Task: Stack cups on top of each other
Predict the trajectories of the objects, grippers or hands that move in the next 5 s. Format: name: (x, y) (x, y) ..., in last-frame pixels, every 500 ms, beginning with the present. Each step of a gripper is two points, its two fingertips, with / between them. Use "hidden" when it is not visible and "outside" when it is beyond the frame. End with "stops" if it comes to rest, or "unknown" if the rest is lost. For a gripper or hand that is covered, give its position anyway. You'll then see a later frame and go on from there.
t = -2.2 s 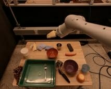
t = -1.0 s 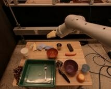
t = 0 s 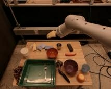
robot's right gripper: (60, 37)/(48, 38) (61, 36)/(49, 37) (66, 36)/(56, 36) (67, 37)/(58, 37) (67, 38)/(57, 37) (67, 39)/(57, 39) (66, 41)/(57, 41) (67, 43)/(57, 42) (67, 44)/(57, 43) (67, 45)/(58, 43) (65, 45)/(59, 44)

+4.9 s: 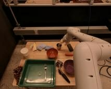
small metal cup: (59, 46) (59, 46) (59, 46) (59, 46) (59, 46) (59, 45) (63, 41) (72, 46) (77, 52) (80, 55) (85, 56)
robot's right gripper: (65, 45)/(59, 44) (65, 45)/(58, 44) (64, 46)/(58, 45) (63, 47)/(57, 46) (61, 47)/(58, 47) (60, 46)/(60, 46) (66, 41)/(65, 41) (75, 46)/(74, 46) (83, 54)/(82, 54) (82, 54)/(82, 54) (87, 57)/(87, 56)

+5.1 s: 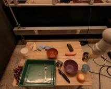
small metal cup: (86, 57) (100, 62) (99, 66) (97, 68) (94, 66) (92, 66) (90, 66) (88, 66) (88, 66) (88, 66) (87, 66)
robot's right gripper: (91, 58)/(90, 58) (107, 64)/(106, 63) (109, 68)/(108, 68) (102, 70)/(101, 70) (98, 68)/(98, 67) (96, 67)/(95, 67) (94, 67)/(94, 67) (93, 67)/(92, 67) (92, 67)/(92, 66) (92, 67)/(91, 66) (91, 66)/(91, 66)

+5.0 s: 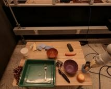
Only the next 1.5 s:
robot's right gripper: (91, 66)/(91, 66) (91, 66)/(90, 66) (93, 67)/(87, 66) (93, 67)/(87, 65)

